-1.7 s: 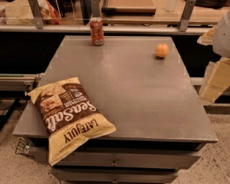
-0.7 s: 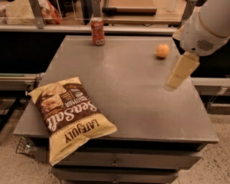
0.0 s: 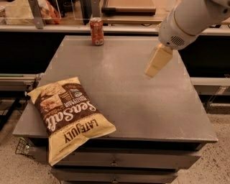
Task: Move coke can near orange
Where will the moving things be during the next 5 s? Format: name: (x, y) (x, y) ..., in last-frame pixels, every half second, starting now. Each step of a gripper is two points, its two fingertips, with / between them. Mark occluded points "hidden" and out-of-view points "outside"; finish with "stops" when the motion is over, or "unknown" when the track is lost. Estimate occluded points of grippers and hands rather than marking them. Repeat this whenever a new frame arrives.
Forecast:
robot gripper with yellow fingers: (147, 77)/(156, 30) (132, 67)/(143, 26) (115, 59)/(129, 26) (101, 52)/(118, 25) (92, 44)/(110, 23) (85, 38)/(103, 22) (82, 37)/(99, 21) (81, 36)/(98, 22) (83, 34)/(97, 22) (85, 31)/(95, 22) (87, 28)/(93, 22)

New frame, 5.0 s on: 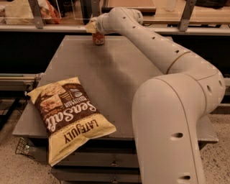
red coke can: (98, 31) (106, 26) (114, 20) (137, 13) (152, 9) (160, 8) (168, 15) (171, 24) (166, 29) (168, 32) (170, 35)
robot gripper with yellow fingers: (87, 28)/(93, 22) (94, 22)/(101, 15) (102, 15)/(109, 7) (128, 6)/(134, 0) (145, 2)/(151, 0) (153, 1)/(159, 0) (160, 8)/(166, 5) (163, 17)/(168, 12) (159, 24)/(165, 18) (161, 26)/(167, 21) (161, 30)/(167, 24)

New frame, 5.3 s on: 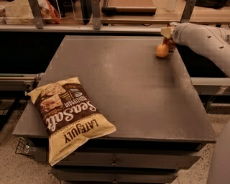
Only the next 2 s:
robot gripper with yellow fingers: (162, 32)/(167, 26) (155, 33)/(167, 23) (157, 32)/(171, 22) (171, 32)/(184, 22) (187, 33)/(197, 24)

